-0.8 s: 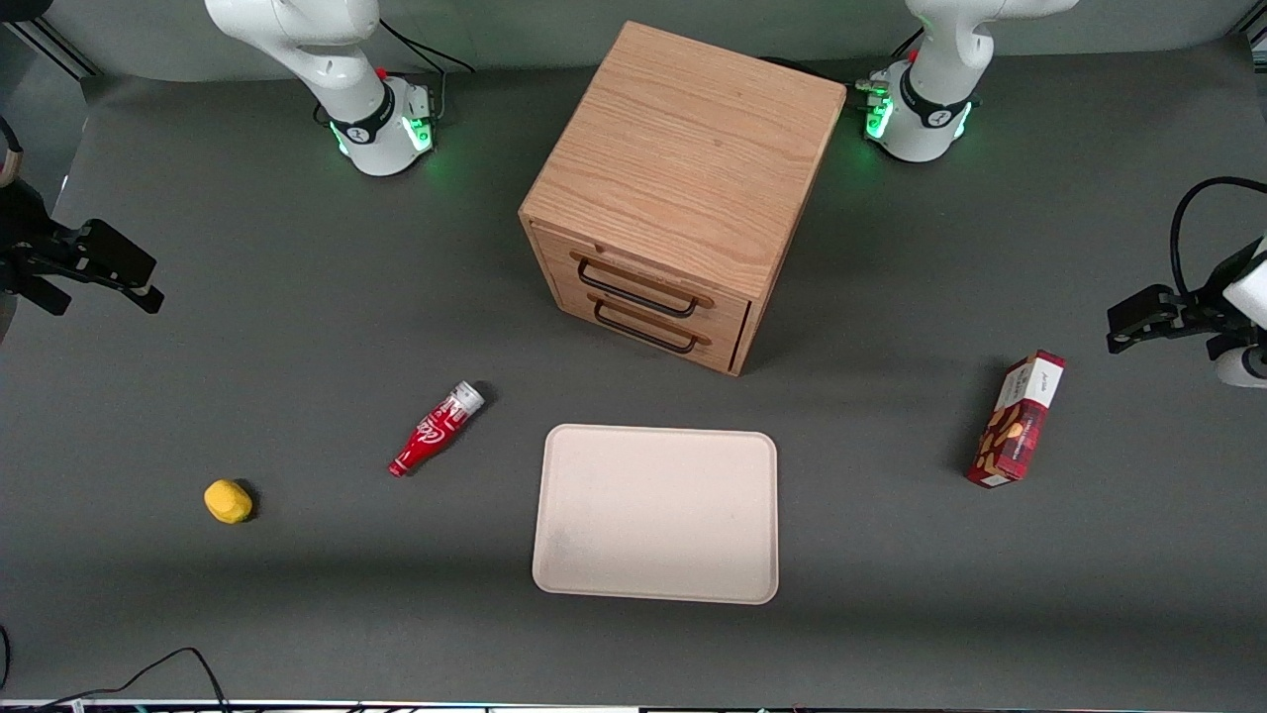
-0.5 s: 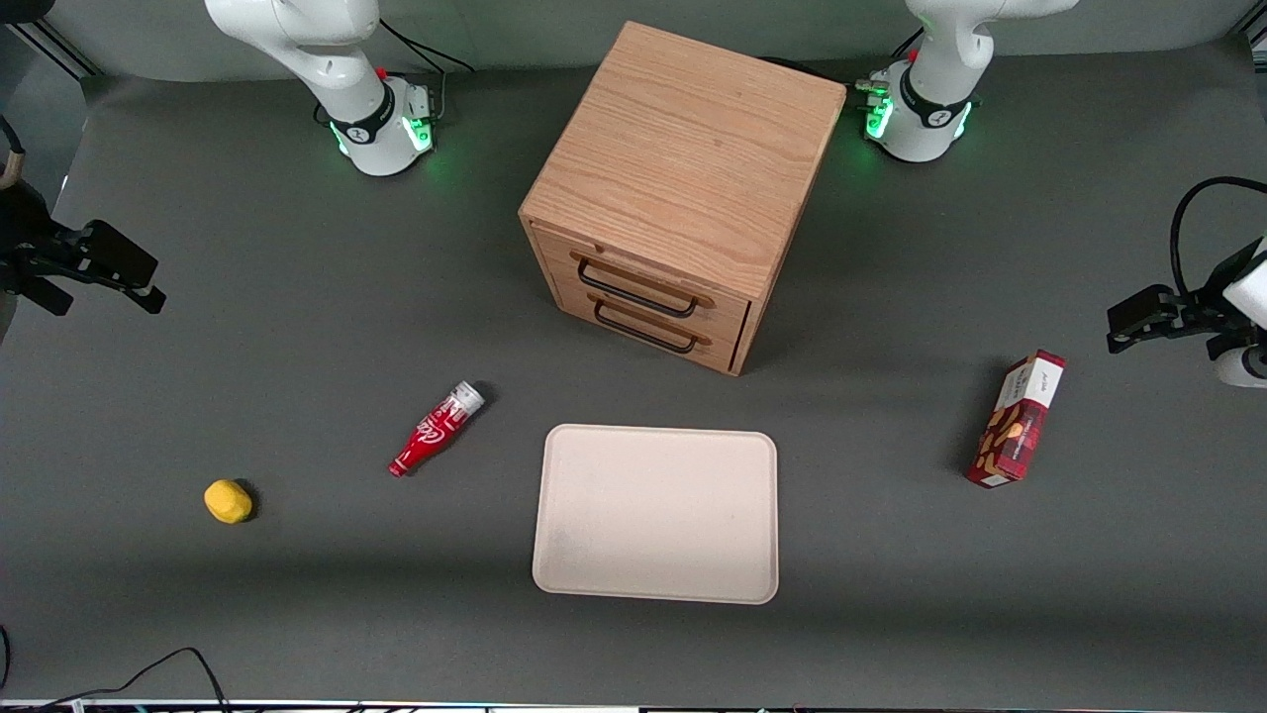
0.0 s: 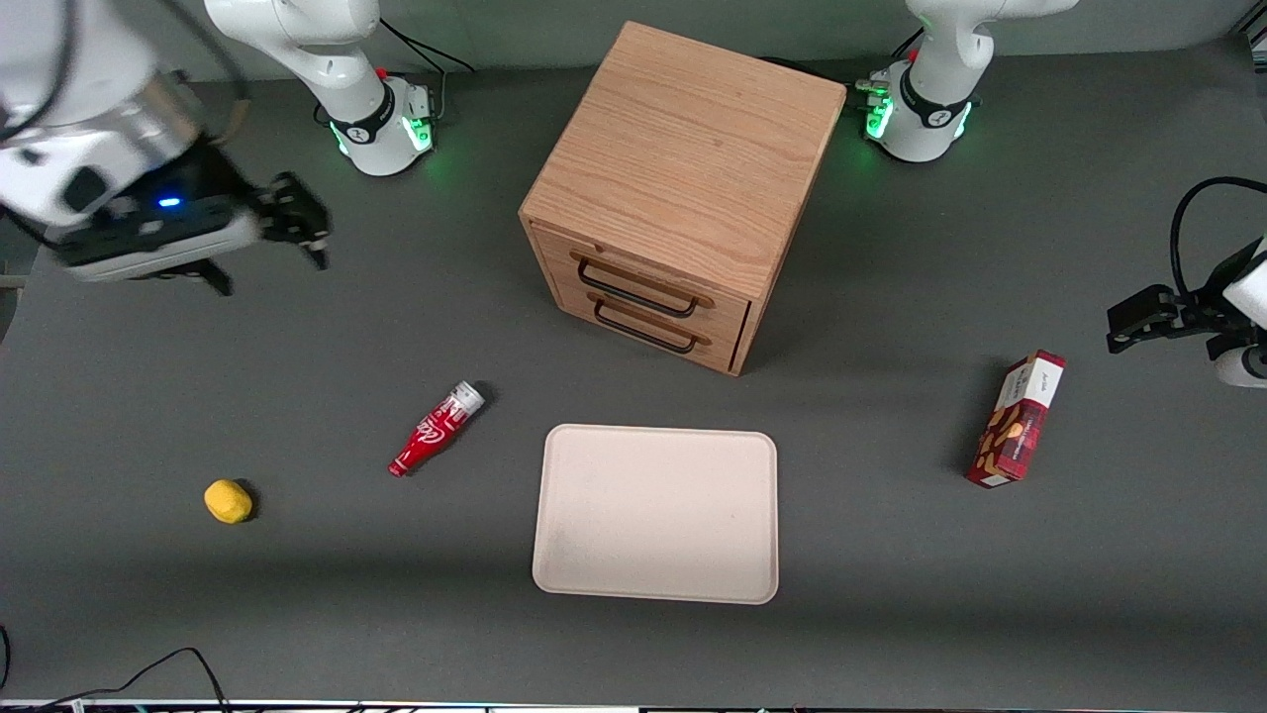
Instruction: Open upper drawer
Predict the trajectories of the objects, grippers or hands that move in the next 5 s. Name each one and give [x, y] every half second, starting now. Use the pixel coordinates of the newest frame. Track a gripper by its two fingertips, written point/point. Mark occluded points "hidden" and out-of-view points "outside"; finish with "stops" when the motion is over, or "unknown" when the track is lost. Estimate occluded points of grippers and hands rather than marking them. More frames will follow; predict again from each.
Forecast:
wooden upper drawer with black handle: [669, 218] [669, 218] [669, 218] [669, 218] [669, 218] [669, 219] [659, 241] [638, 285] [621, 323] [613, 340] [612, 343]
gripper: [232, 289]/[319, 265] [441, 301]/[506, 252] [542, 350]/[589, 292] [586, 360]/[627, 304] [597, 343]/[632, 290] [594, 344]/[629, 291] [582, 378]/[617, 325] [555, 427]/[595, 372] [527, 470]/[567, 414] [520, 480]/[562, 424] [484, 413]/[541, 361]

